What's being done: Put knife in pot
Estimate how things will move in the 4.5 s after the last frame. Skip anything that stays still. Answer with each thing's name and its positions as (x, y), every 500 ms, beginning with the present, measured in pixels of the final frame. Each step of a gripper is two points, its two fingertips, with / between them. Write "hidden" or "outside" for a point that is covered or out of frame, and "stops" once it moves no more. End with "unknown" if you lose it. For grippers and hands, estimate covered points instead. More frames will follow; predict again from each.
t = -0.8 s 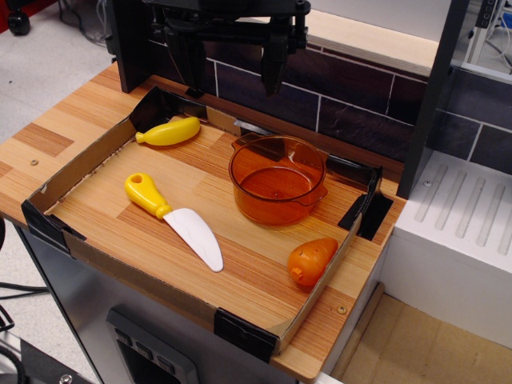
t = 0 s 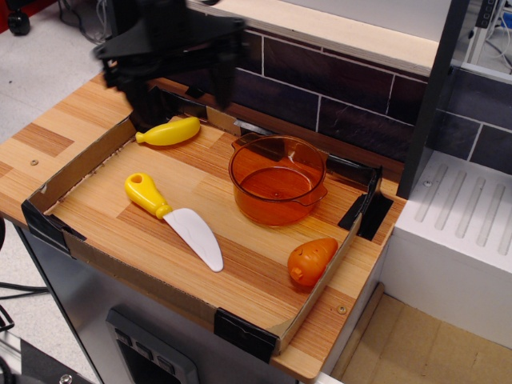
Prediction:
toy knife with yellow handle and white blade: (174, 219) (174, 219) (174, 219) (168, 224) (182, 207) (225, 170) (277, 172) (311, 182) (296, 188) (291, 187)
black robot gripper: (144, 118)/(223, 109) (123, 179)/(191, 161) (111, 222)/(172, 202) (125, 220)/(168, 205) (147, 199)/(182, 188) (187, 162)/(223, 150) (235, 164)/(268, 152) (270, 168)/(305, 154) (245, 161)/(298, 143) (230, 134)/(291, 111)

